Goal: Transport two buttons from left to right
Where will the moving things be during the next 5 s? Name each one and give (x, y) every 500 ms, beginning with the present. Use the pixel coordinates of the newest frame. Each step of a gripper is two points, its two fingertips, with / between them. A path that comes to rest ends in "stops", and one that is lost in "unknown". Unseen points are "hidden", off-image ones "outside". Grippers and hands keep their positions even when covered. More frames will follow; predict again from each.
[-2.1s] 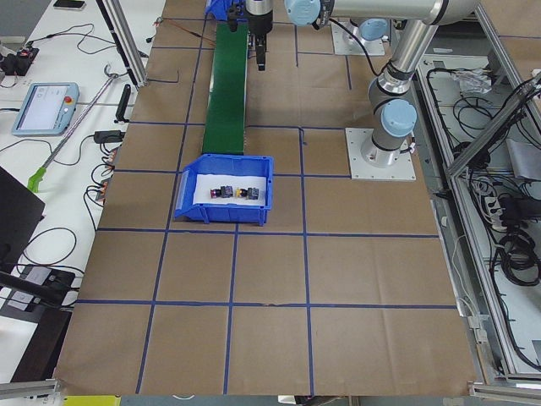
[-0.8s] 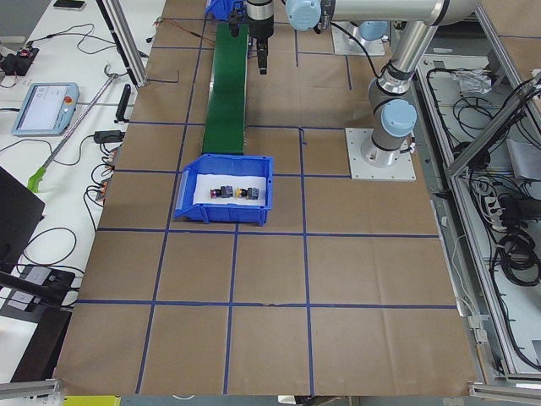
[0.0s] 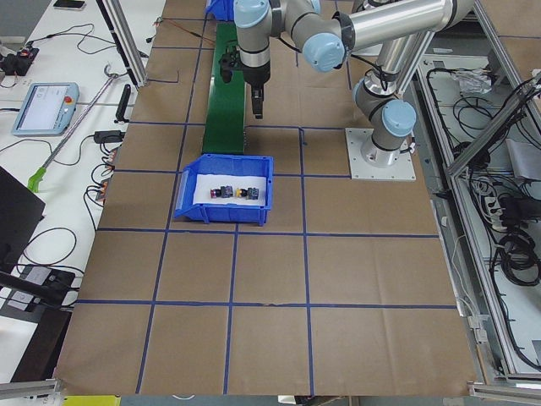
yellow-capped push button: (247, 194) (247, 194) (247, 194) (247, 194) (247, 194) (247, 194) (247, 194) (247, 194) (245, 189) (239, 176) (232, 150)
robot's left gripper: (259, 117)/(260, 96) (263, 151)/(266, 129) (262, 175)/(265, 153) (255, 187)/(258, 165) (252, 195)/(255, 174) (250, 198)/(253, 177) (249, 203)/(252, 182) (248, 203)/(251, 184) (246, 198)/(247, 188) (239, 184)/(240, 174) (233, 167)/(234, 157)

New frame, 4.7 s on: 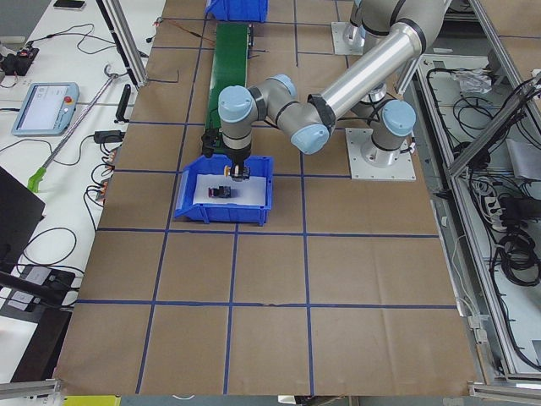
yellow-capped push button: (237, 172) (230, 140) (223, 108) (224, 106) (225, 110) (226, 111) (226, 113) (227, 111) (227, 107) (227, 103) hidden
robot's left gripper: (239, 180)/(240, 169) (226, 153)/(227, 144) (222, 111)/(223, 102) (228, 110)/(228, 102) (228, 121)/(227, 113) (230, 120)/(229, 112) (226, 119)/(225, 106) (218, 103)/(218, 86) (222, 89)/(223, 71) (219, 114)/(222, 94) (224, 158)/(228, 135)

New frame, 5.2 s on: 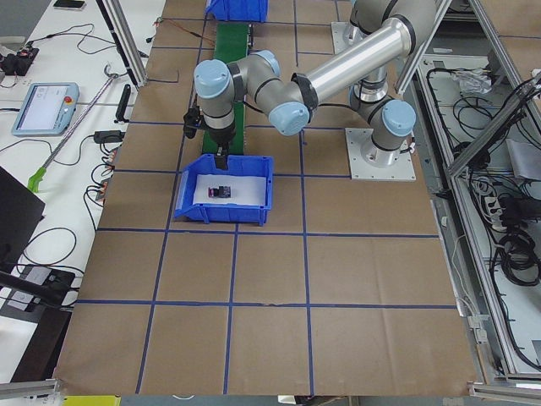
red-capped push button: (219, 192) (219, 192) (219, 192) (219, 192) (219, 192) (219, 193) (219, 184) (218, 174) (218, 163) (218, 140) (217, 116)
robot's left gripper: (225, 168)/(230, 145) (220, 183)/(225, 160) (219, 195)/(223, 174) (218, 202)/(223, 181) (217, 201)/(222, 180) (216, 197)/(219, 186) (214, 195)/(216, 186) (211, 185)/(213, 176) (214, 167)/(216, 158) (208, 137)/(210, 129) (211, 110)/(213, 102)
robot's right gripper: outside outside outside outside outside outside outside outside (258, 6)/outside (247, 14)/(248, 3) (246, 16)/(248, 5)

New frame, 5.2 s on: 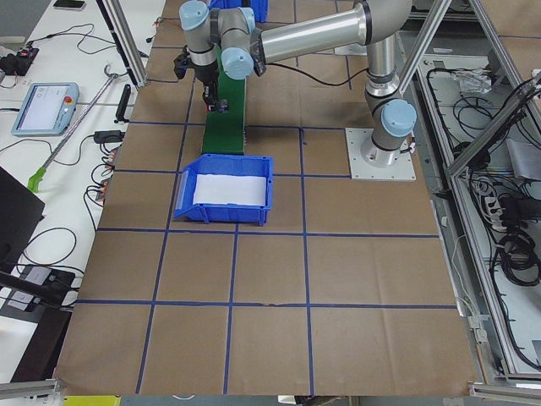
red-capped push button: (217, 106) (220, 118) (221, 121) (221, 123) (221, 119) (221, 115) (221, 111) (221, 108) (222, 104) (223, 101) (223, 97)
robot's left gripper: (215, 110)/(217, 102) (218, 120)/(220, 113) (218, 125)/(220, 118) (215, 125)/(218, 112) (211, 114)/(216, 98) (226, 89)/(229, 72) (249, 72)/(251, 55) (256, 76)/(258, 59) (254, 73)/(256, 55) stops
robot's right gripper: (248, 18)/(250, 6) (244, 23)/(246, 12) (238, 31)/(240, 21) (232, 37)/(235, 27) (232, 41)/(235, 32) (232, 45)/(235, 36) (233, 47)/(236, 39) (233, 39)/(235, 34) outside outside outside

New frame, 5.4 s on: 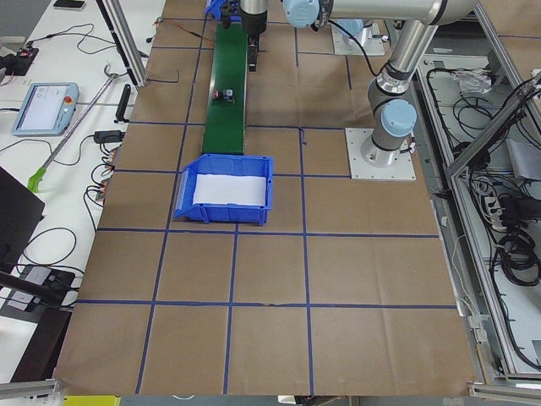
red-capped push button: (223, 95) (223, 91) (223, 88) (224, 85) (224, 82) (225, 79) (225, 77) (225, 74) (225, 71) (226, 68) (226, 65)
robot's right gripper: outside (254, 1)/outside (253, 3)/outside (251, 2)/outside outside outside outside outside (251, 8)/(250, 1) (255, 12)/(254, 5) (255, 15)/(254, 8)

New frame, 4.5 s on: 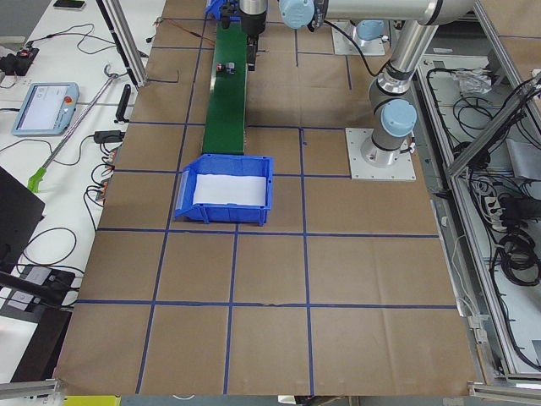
red-capped push button: (226, 68) (226, 65) (226, 62) (226, 59) (226, 56) (226, 53) (227, 50) (227, 47) (228, 43) (228, 40) (228, 36)
robot's right gripper: (255, 12)/(254, 5) (255, 15)/(254, 8) (251, 13)/(252, 3) (250, 14)/(251, 4) (250, 20)/(250, 10) (243, 27)/(244, 17) (236, 32)/(237, 23) (231, 36)/(232, 27) (231, 41)/(232, 31) (229, 44)/(231, 35) (229, 41)/(230, 36)

